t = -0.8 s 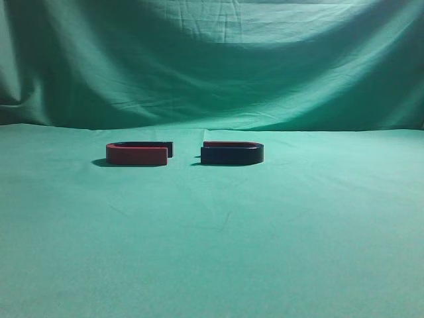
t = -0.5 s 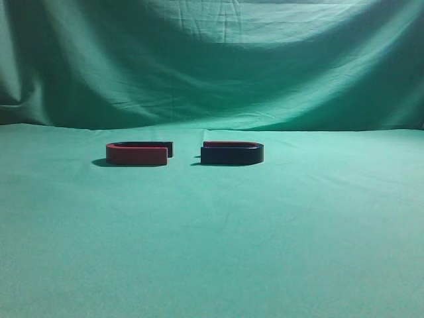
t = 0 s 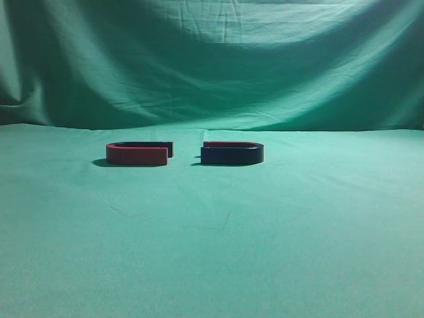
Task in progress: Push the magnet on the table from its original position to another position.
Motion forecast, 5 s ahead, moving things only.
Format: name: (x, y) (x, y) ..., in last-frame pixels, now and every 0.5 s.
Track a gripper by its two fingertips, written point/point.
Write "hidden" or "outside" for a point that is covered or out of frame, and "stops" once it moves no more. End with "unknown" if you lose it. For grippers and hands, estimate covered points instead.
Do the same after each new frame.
red and blue horseshoe magnet: (232, 152) (232, 152) (232, 152) (232, 152) (232, 152) (232, 152) (232, 152) (220, 153) (208, 153) (201, 154) (201, 154)
robot's right gripper: outside outside outside outside (383, 48)/(383, 48) (292, 123)/(292, 123) (275, 150)/(275, 150) (247, 155)/(247, 155) (244, 138)/(244, 138) outside outside

